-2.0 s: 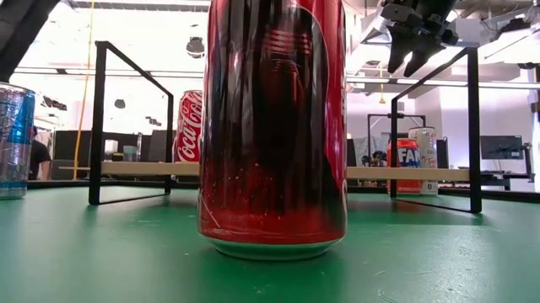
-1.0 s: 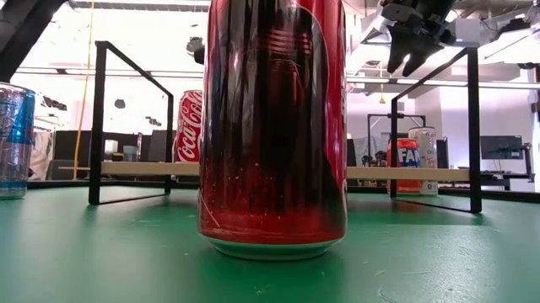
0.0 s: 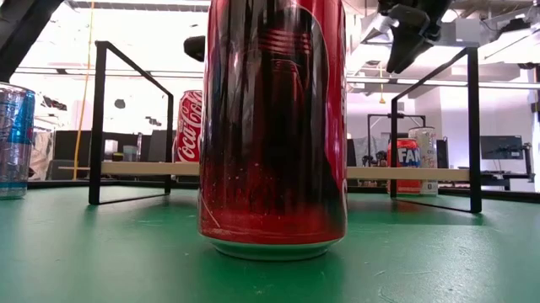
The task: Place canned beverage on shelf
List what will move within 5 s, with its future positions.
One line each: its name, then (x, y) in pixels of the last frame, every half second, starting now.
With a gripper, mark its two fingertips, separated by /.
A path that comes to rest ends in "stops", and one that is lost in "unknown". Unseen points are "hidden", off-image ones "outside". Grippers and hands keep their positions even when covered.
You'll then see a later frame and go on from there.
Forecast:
robot's left gripper: (232, 97)/(262, 92) (240, 112)/(271, 109) (240, 108)/(270, 104) (241, 111)/(273, 106) (241, 111)/(278, 105) (239, 110)/(276, 104) (239, 105)/(275, 98) (245, 52)/(274, 36) outside (154, 38)/(165, 21) (133, 29)/(130, 1)
robot's right gripper: (386, 72)/(395, 73) (384, 71)/(393, 72) (384, 71)/(393, 72) (384, 71)/(393, 72) (384, 71)/(393, 72) (384, 71)/(393, 72) (385, 72)/(393, 72) (387, 72)/(395, 73) (372, 67)/(381, 71) (372, 54)/(382, 66) (377, 33)/(388, 50)

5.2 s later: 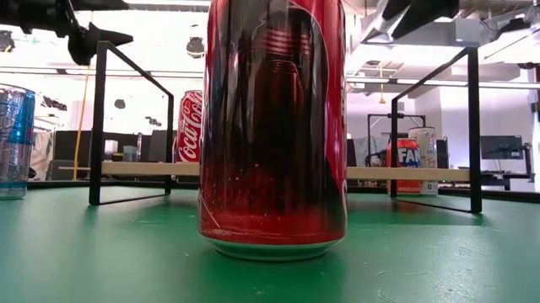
robot's left gripper: (133, 36)/(129, 7) (136, 49)/(133, 21) (128, 65)/(135, 51) (127, 52)/(131, 33) (119, 50)/(121, 33) (119, 50)/(121, 33) (119, 50)/(121, 33) (128, 17)/outside (126, 28)/outside (52, 71)/(31, 56) (42, 93)/(10, 77)
robot's right gripper: (384, 18)/(394, 37) (400, 20)/(406, 43) outside outside outside outside outside outside outside outside outside

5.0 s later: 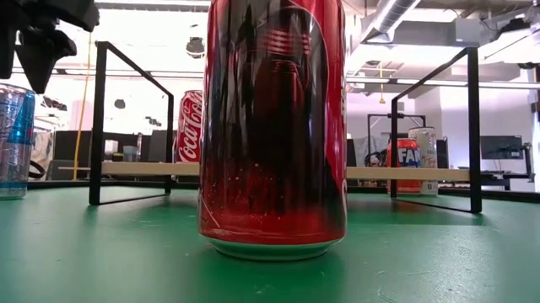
blue and silver Red Bull can: (10, 141) (10, 141) (11, 140) (14, 139) (69, 73) (172, 16) hidden hidden hidden hidden hidden
robot's left gripper: (42, 93)/(10, 77) (43, 93)/(10, 78) (20, 124)/outside (22, 124)/outside (59, 62)/(43, 49) outside (265, 50)/(254, 36) (265, 83)/(255, 73) (266, 85)/(254, 73) (234, 46)/(222, 25) outside

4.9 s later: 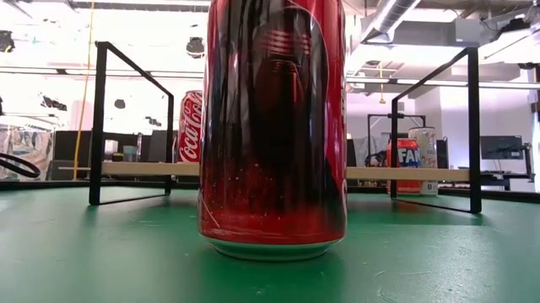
robot's left gripper: outside outside (138, 41)/(125, 15) (139, 68)/(119, 45) (138, 71)/(118, 50) (138, 76)/(118, 56) (137, 79)/(118, 59) stops
robot's right gripper: outside outside (260, 10)/(269, 30) (247, 60)/(260, 74) (243, 67)/(256, 80) (271, 61)/(282, 70) (283, 88)/(295, 94) (298, 95)/(314, 101) (307, 91)/(327, 98) (304, 91)/(323, 99) (301, 91)/(321, 98)

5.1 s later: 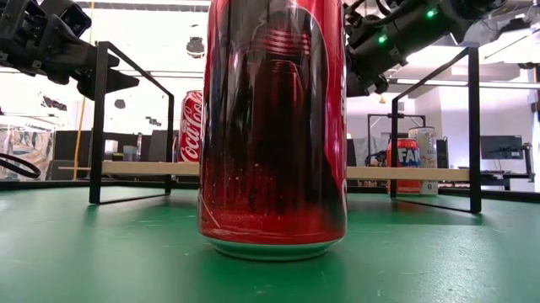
robot's left gripper: (138, 80)/(121, 61) (138, 80)/(121, 62) (138, 81)/(120, 62) (138, 82)/(120, 64) (138, 83)/(120, 65) (137, 89)/(121, 73) (138, 93)/(127, 82) (143, 64)/(132, 59) stops
robot's right gripper: (301, 91)/(321, 97) (291, 66)/(310, 72) (302, 65)/(306, 73) (314, 72)/(313, 83) (310, 41)/(310, 56) (319, 41)/(316, 58) (317, 57)/(314, 74) (326, 80)/(314, 92) (325, 83)/(315, 92) (330, 94)/(320, 102) (323, 99)/(316, 106)

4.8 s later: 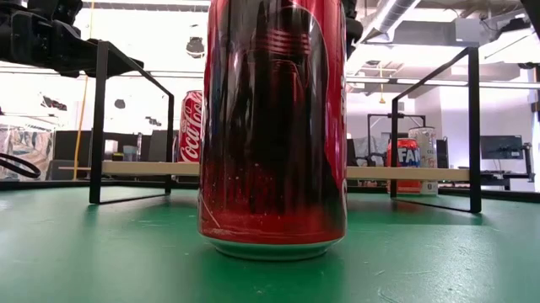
robot's right gripper: (320, 95)/(313, 102) (323, 101)/(318, 105) (315, 100)/(322, 106) (311, 100)/(325, 106) (308, 97)/(324, 105) (295, 89)/(313, 99) (313, 56)/(325, 66) (318, 49)/(318, 53) (318, 73)/(318, 74) (310, 102)/(310, 102) (309, 100)/(309, 100)

